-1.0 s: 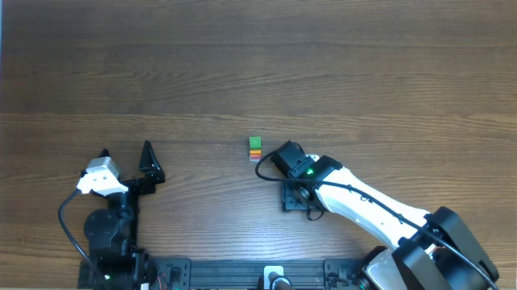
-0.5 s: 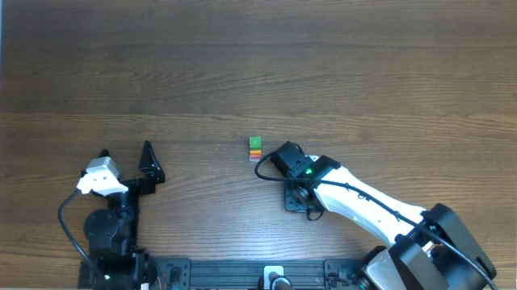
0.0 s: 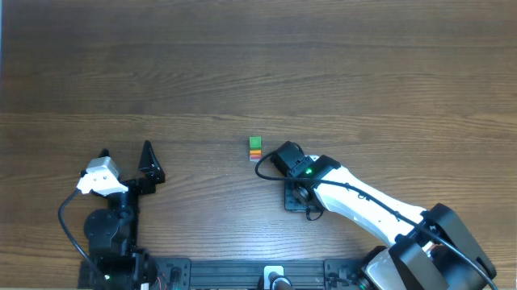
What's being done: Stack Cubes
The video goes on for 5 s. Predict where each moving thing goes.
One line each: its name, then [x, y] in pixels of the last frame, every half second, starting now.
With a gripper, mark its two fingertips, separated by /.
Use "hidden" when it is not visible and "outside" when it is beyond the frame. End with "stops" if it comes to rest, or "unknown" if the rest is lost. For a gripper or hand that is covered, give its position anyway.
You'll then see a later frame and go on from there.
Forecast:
robot's right gripper: [301, 202]/[306, 202] [284, 163]/[290, 163] [259, 140]/[265, 140] [253, 140]/[259, 139] [253, 140]/[258, 139] [253, 141]/[259, 141] [253, 141]/[259, 141] [252, 140]/[258, 140] [251, 140]/[258, 139] [247, 141]/[262, 139] [235, 141]/[273, 136]

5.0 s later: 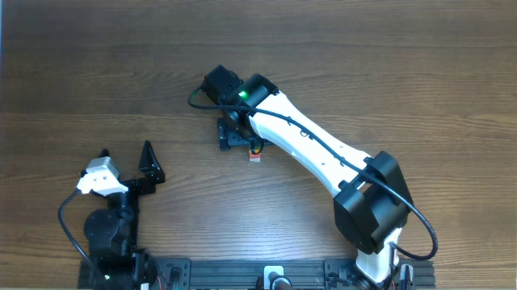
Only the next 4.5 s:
robot's right gripper: [235, 141]/[273, 136] [286, 95]/[335, 91] [386, 139]/[441, 147] [372, 157]/[420, 160] [354, 149]/[400, 145] [349, 150]/[392, 146] stops

